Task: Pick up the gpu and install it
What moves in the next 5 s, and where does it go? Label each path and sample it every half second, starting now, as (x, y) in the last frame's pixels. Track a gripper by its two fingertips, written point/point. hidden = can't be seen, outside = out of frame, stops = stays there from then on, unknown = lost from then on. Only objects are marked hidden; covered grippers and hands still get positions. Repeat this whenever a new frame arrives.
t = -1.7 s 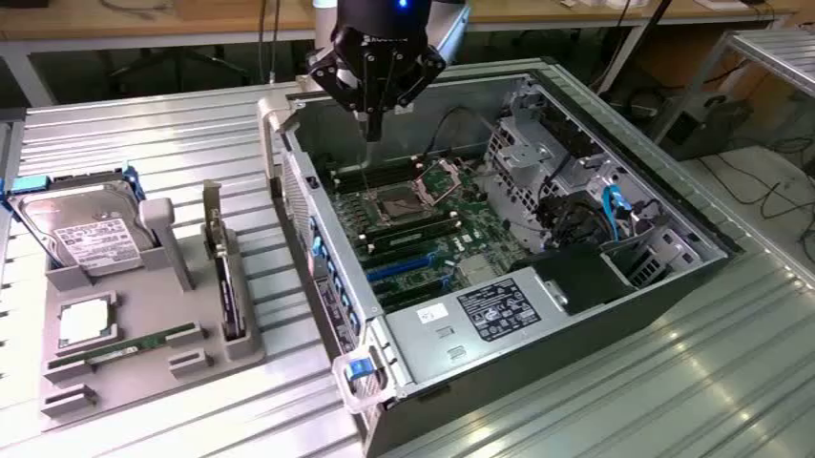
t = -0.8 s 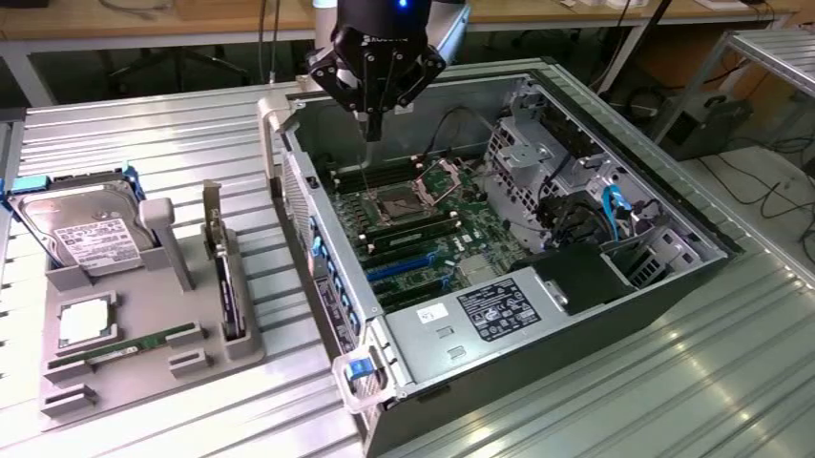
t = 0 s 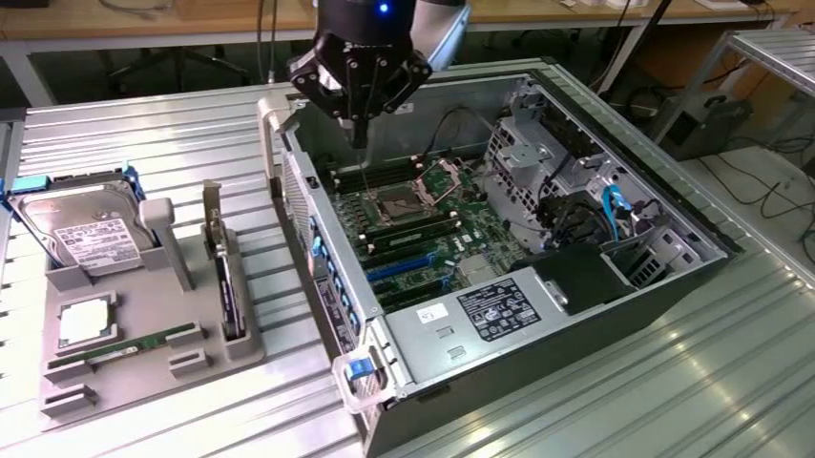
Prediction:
black two-finger gripper: (355, 146)/(363, 146) (335, 155)/(342, 155) (312, 165)/(320, 164) (287, 175)/(296, 174) (258, 187)/(266, 186) (241, 195)/(250, 194) (233, 200)/(242, 199) (225, 205)/(235, 204) (217, 210)/(227, 209) (211, 212)/(230, 209) (206, 214)/(234, 209)

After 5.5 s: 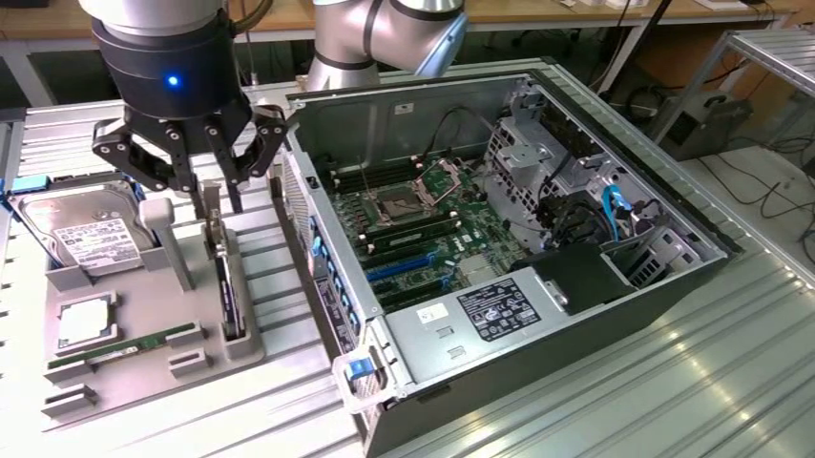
black two-finger gripper: (201, 218)/(238, 211) (197, 226)/(233, 220) (196, 235)/(231, 228) (197, 242)/(231, 236) (199, 249)/(232, 243) (201, 257)/(233, 250) (202, 263)/(234, 256) (204, 269)/(236, 263) (206, 277)/(237, 271) (208, 283)/(238, 277) (209, 285)/(239, 279)

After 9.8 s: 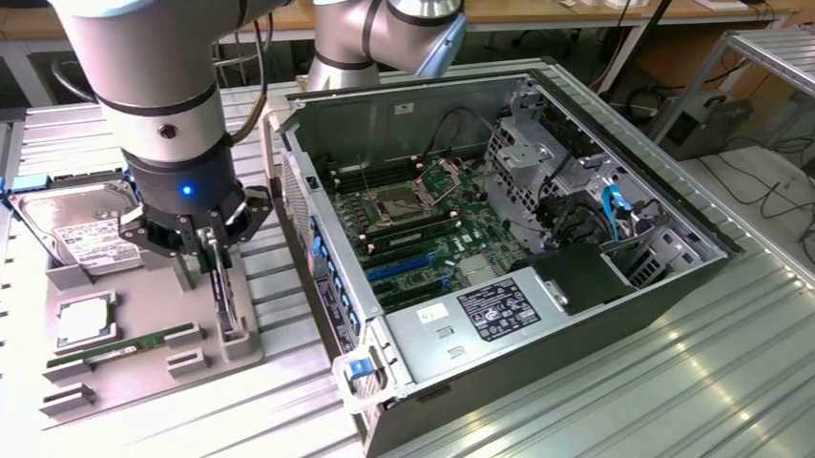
graphics card: (218, 268) (214, 262) (209, 249) (204, 233) (200, 215) (216, 194) (239, 178) (268, 166) (296, 158) (337, 150) (377, 148)
black two-finger gripper: (206, 272)/(228, 268) (202, 265)/(224, 261) (197, 249)/(220, 245) (191, 233)/(216, 229) (185, 214)/(211, 210) (200, 196)/(227, 191) (224, 179)/(250, 174) (253, 163)/(279, 159) (280, 153)/(305, 149) (319, 145)/(343, 142) (362, 143)/(382, 139)

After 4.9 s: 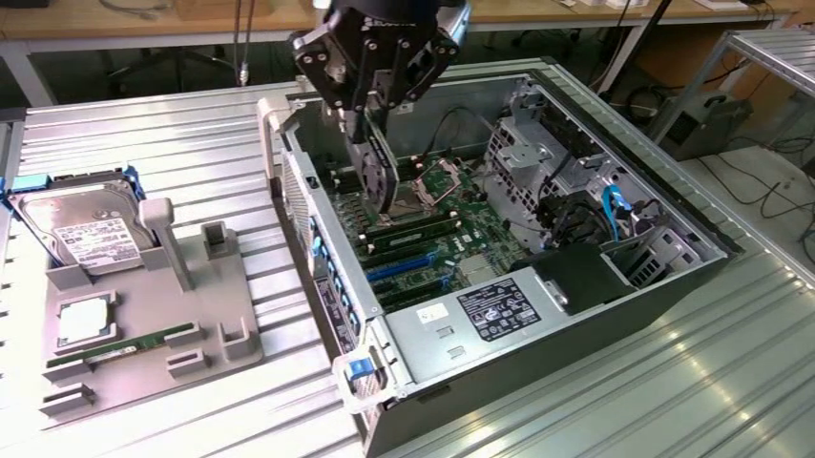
graphics card: (373, 148) (395, 148) (415, 149) (434, 151) (444, 153) (455, 155) stops
black two-finger gripper: (358, 142)/(378, 139) (381, 144)/(399, 140) (403, 147)/(420, 143) (424, 150)/(441, 146) (436, 153)/(451, 148) (448, 155)/(462, 150) stops

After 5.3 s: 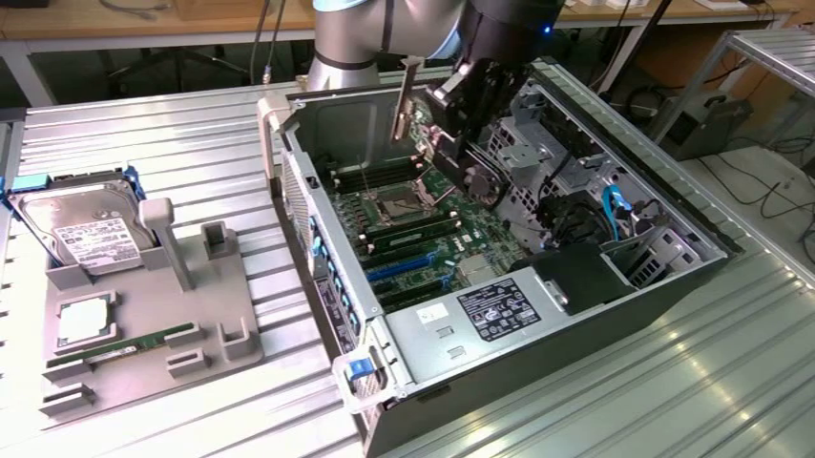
graphics card: (453, 153) (451, 153) (450, 153) (447, 154) (445, 155) (442, 156) (440, 157) (439, 159) stops

